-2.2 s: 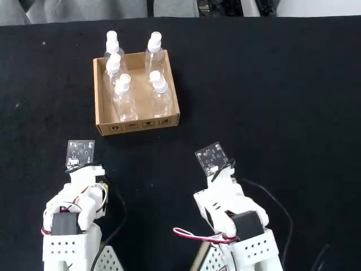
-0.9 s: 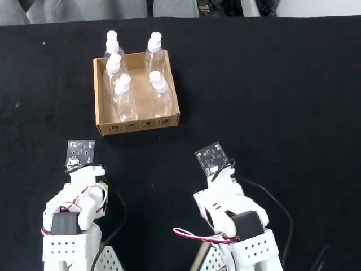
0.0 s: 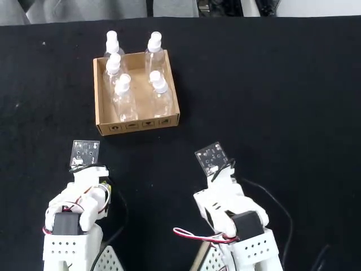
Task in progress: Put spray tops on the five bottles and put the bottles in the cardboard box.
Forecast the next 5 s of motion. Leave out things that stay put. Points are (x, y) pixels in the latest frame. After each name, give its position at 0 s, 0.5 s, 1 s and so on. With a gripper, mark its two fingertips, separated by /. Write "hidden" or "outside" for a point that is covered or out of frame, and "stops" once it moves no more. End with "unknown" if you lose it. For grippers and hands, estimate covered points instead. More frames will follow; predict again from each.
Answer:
left gripper: (95, 190)/(90, 189) (89, 189)/(85, 189) stops

